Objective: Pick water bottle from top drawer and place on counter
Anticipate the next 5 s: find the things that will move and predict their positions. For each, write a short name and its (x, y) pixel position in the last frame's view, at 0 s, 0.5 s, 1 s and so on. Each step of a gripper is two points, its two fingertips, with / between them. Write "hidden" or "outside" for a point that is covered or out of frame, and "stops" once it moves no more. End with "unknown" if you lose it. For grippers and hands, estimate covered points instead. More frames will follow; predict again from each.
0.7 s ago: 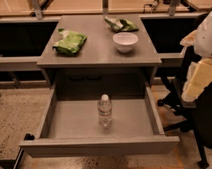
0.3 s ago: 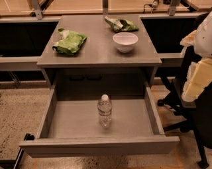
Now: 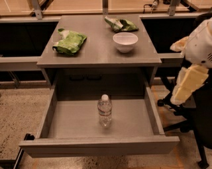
robot gripper: (174, 102)/(171, 48) (165, 104)/(162, 53) (154, 110)/(153, 63) (144, 118)/(145, 76) (135, 121)/(139, 82) (126, 122)/(132, 85) (116, 124)/(123, 88) (104, 126)/(112, 92) (97, 125)/(103, 95) (93, 120)/(98, 98) (94, 111)/(99, 97)

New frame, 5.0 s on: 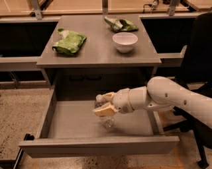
clear water bottle: (104, 112) (107, 100) (110, 83) (112, 72) (108, 60) (103, 45) (101, 33) (100, 26) (102, 29) (104, 33) (104, 33)
robot gripper: (94, 111)/(99, 97) (97, 97)/(103, 84) (101, 80)/(107, 67) (103, 68)/(110, 54) (100, 56)/(107, 43) (95, 40)/(104, 27) (93, 29)/(103, 16) (92, 21)/(102, 9) (94, 23)/(104, 13) (96, 26)/(105, 18) (95, 29)/(105, 18)

